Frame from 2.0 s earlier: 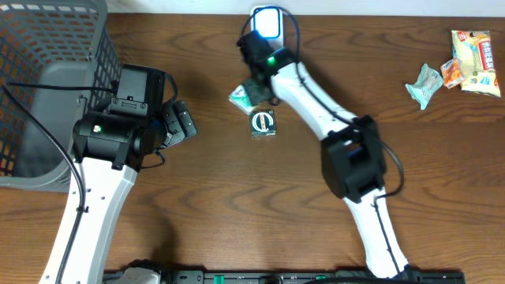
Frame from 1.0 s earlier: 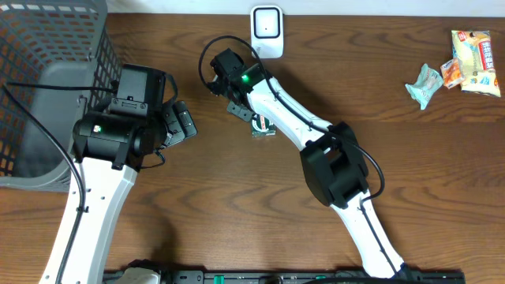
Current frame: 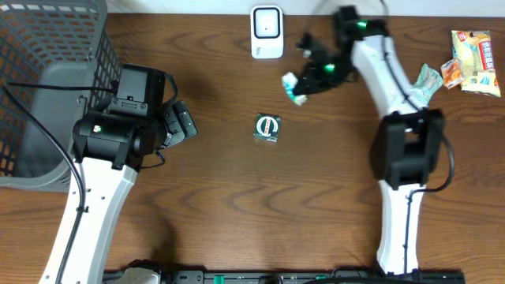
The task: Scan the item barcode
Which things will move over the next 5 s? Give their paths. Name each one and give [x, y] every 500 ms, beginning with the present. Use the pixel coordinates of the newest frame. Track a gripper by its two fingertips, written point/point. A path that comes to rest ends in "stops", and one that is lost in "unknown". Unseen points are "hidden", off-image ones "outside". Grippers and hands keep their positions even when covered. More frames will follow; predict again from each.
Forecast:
small teal tissue pack: [294, 88] [319, 111] [329, 113] [329, 113] [328, 114] [328, 114] [328, 114] [316, 113] [302, 103] [289, 94] [275, 96]
robot's right gripper: [296, 92]/[296, 92] [320, 113]/[325, 116] [340, 104]/[356, 108] [330, 109]/[344, 112] [331, 114]/[343, 117] [329, 105]/[342, 106] [327, 115]/[337, 115] [318, 113]/[318, 113] [297, 90]/[297, 90] [287, 88]/[287, 88] [275, 99]/[275, 99]

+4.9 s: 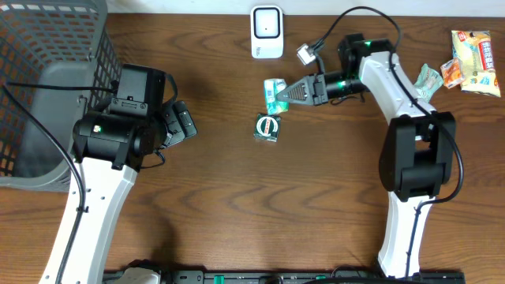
small teal tissue pack: [275, 95] [273, 99] [273, 101] [274, 102] [274, 103] [280, 101] [284, 99] hidden hidden [270, 6] hidden
robot's right gripper: [278, 97]/[278, 97] [275, 100]/[275, 100] [276, 101]/[276, 101] [276, 103]/[276, 103] [276, 103]/[276, 103] [276, 101]/[276, 101] [300, 82]/[300, 82] [279, 8]/[279, 8] [274, 13]/[274, 13] [279, 10]/[279, 10] [383, 32]/[383, 32]

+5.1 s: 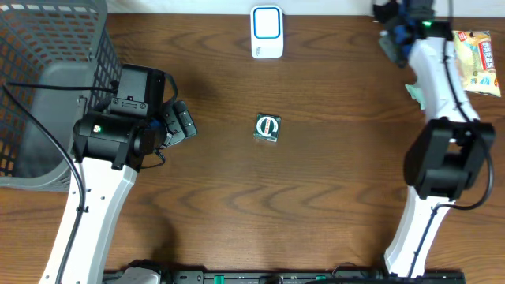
robot's right gripper: [402, 42]/[402, 42] [434, 54]/[436, 53] [396, 68]/[431, 59] [315, 75]/[332, 69] [255, 113]/[281, 109] [239, 121]/[275, 119] [240, 120]/[272, 119] [242, 122]/[276, 112] [248, 129]/[271, 102] [266, 135]/[279, 105] [266, 136]/[278, 105]

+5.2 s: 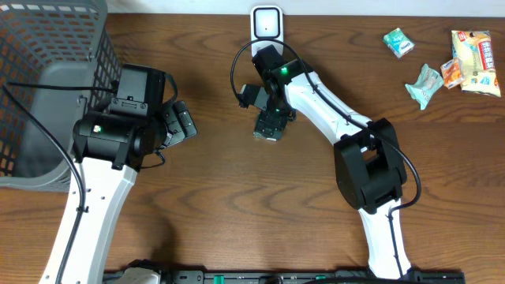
robot's right gripper: [266, 134]/[277, 104] [263, 135]/[274, 104] [261, 136]/[272, 105] [260, 135]/[271, 104] [260, 135]/[271, 104] [259, 133]/[270, 101] [259, 132]/[270, 101] [259, 132]/[270, 101] [262, 134]/[273, 103] [263, 143]/[272, 115] [261, 141]/[272, 116]

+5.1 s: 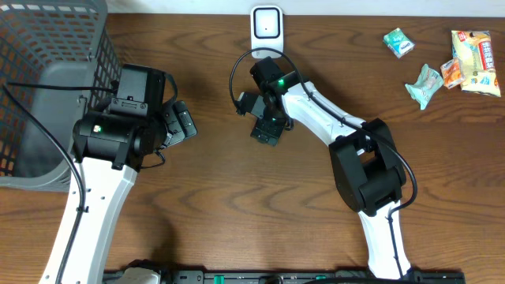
dark green square box with white circle: hidden hidden hidden [264, 129] [264, 134] [265, 125] [267, 108] [266, 106] [266, 105] [260, 97] [248, 82]
robot's right gripper: [261, 141]/[273, 115] [260, 139]/[271, 116] [259, 137]/[270, 118] [257, 136]/[271, 119] [257, 136]/[273, 124] [249, 128]/[261, 129] [261, 100]/[269, 116] [260, 93]/[267, 112] [259, 92]/[266, 111] [254, 91]/[262, 108] [235, 71]/[242, 83]

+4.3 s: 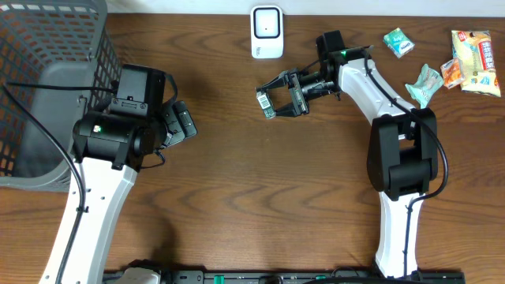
dark green square box with white circle: [265, 103] [253, 88] [245, 72] [256, 54] hidden [261, 8] [262, 9] hidden hidden [413, 72] [413, 72]
robot's right gripper: [259, 93]/[266, 112] [240, 80]/[248, 95] [240, 71]/[251, 80] [250, 57]/[265, 57] [263, 20]/[281, 16] [257, 9]/[275, 4] [257, 12]/[275, 8] [295, 6]/[314, 4] [395, 24]/[415, 27] [410, 44]/[447, 52] [405, 50]/[447, 58]

